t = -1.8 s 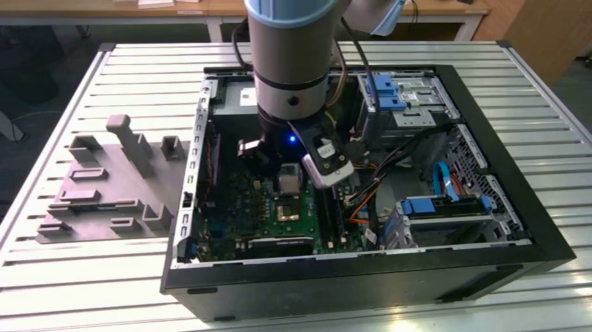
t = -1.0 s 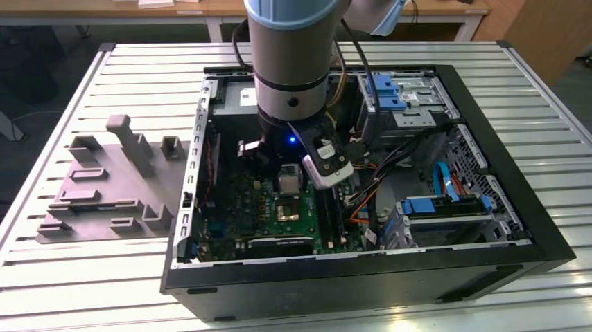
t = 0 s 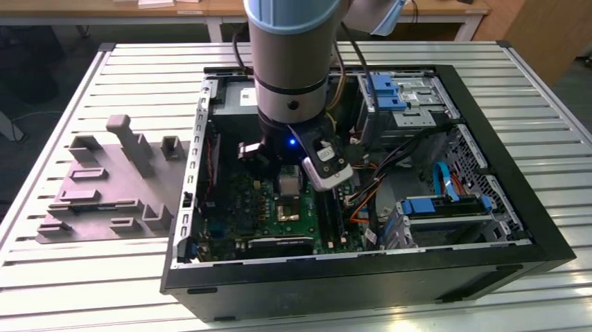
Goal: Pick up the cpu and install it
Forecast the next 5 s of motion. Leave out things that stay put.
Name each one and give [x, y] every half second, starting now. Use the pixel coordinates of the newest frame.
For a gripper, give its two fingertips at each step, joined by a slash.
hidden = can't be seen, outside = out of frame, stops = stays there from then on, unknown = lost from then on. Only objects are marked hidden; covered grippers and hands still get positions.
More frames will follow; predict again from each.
square silver CPU: [290, 186] [290, 189] [290, 192] [290, 194] [289, 197] [289, 199] [289, 202] [289, 204] stops
gripper: [305, 190]/[281, 191] [305, 193]/[281, 194] [305, 196]/[282, 198] [305, 199]/[282, 201] [305, 201]/[282, 203] [305, 203]/[282, 205] [305, 206]/[282, 208] [305, 209]/[282, 210] stops

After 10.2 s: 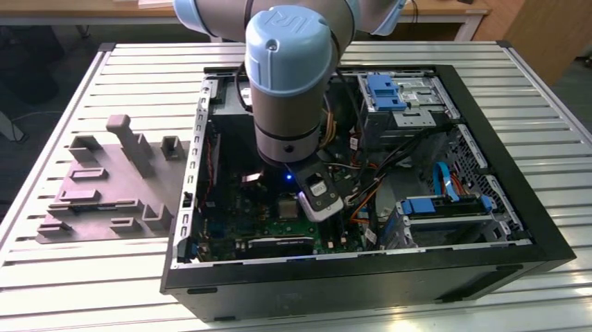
gripper: [303, 213]/[279, 214] [303, 212]/[279, 214] [303, 212]/[279, 214] [303, 212]/[279, 214] [305, 212]/[277, 213] [305, 211]/[277, 212] [299, 209]/[282, 210] [293, 209]/[287, 209] stops

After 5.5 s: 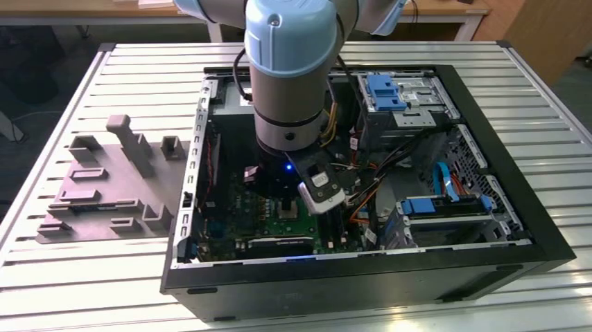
gripper: [290, 208]/[290, 208] [290, 204]/[290, 204] [290, 198]/[290, 198] stops

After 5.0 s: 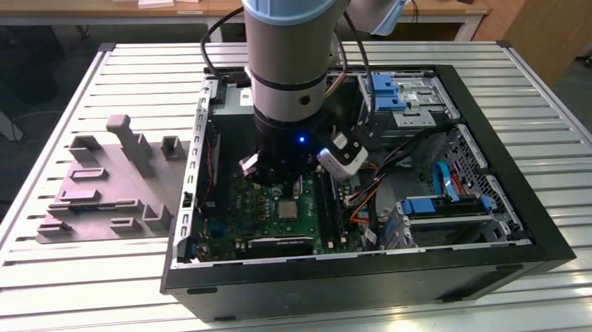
gripper: [290, 194]/[289, 194] [294, 193]/[294, 193] [300, 191]/[300, 191] [300, 191]/[300, 192] [300, 192]/[300, 192] [300, 192]/[300, 192] [300, 192]/[300, 193] [300, 193]/[300, 193] [300, 189]/[300, 189] [300, 182]/[300, 182] [302, 179]/[302, 179]

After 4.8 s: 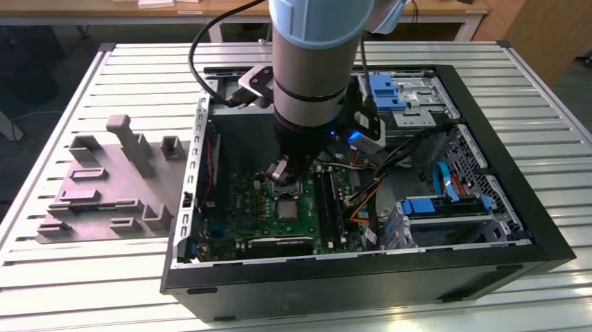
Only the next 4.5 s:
gripper: [302, 180]/[301, 181] [303, 178]/[302, 178] [303, 178]/[302, 178] [303, 177]/[302, 177] [303, 177]/[302, 177] [303, 177]/[303, 177] [307, 176]/[307, 176] [308, 173]/[308, 174] [308, 169]/[308, 169] [308, 167]/[308, 168]

